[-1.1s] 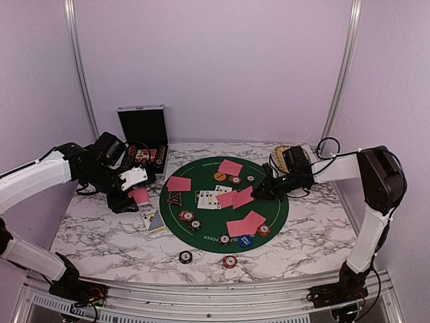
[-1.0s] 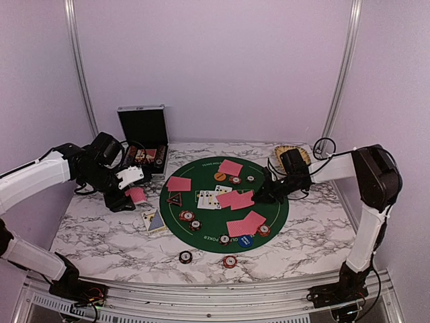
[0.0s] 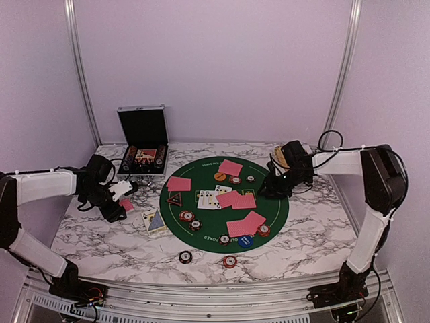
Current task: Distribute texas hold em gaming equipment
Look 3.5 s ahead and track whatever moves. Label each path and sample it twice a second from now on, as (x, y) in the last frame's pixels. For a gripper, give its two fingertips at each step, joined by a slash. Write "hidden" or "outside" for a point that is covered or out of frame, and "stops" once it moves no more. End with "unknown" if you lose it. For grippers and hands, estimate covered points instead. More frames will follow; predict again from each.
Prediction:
red-backed card deck: (123, 205) (125, 209) (128, 213) stops
robot's left gripper: (117, 205)/(125, 217) (120, 208)/(129, 219) (125, 211)/(133, 223) (122, 207)/(135, 225) (114, 179)/(132, 193) (105, 178)/(126, 187) (97, 178)/(119, 182) (91, 177)/(113, 179)
robot's right gripper: (257, 194)/(264, 197) (253, 191)/(260, 193) (254, 187)/(261, 190) (254, 183)/(261, 186) (268, 160)/(290, 165) (314, 173)/(339, 179) (325, 179)/(349, 187) (316, 177)/(341, 179)

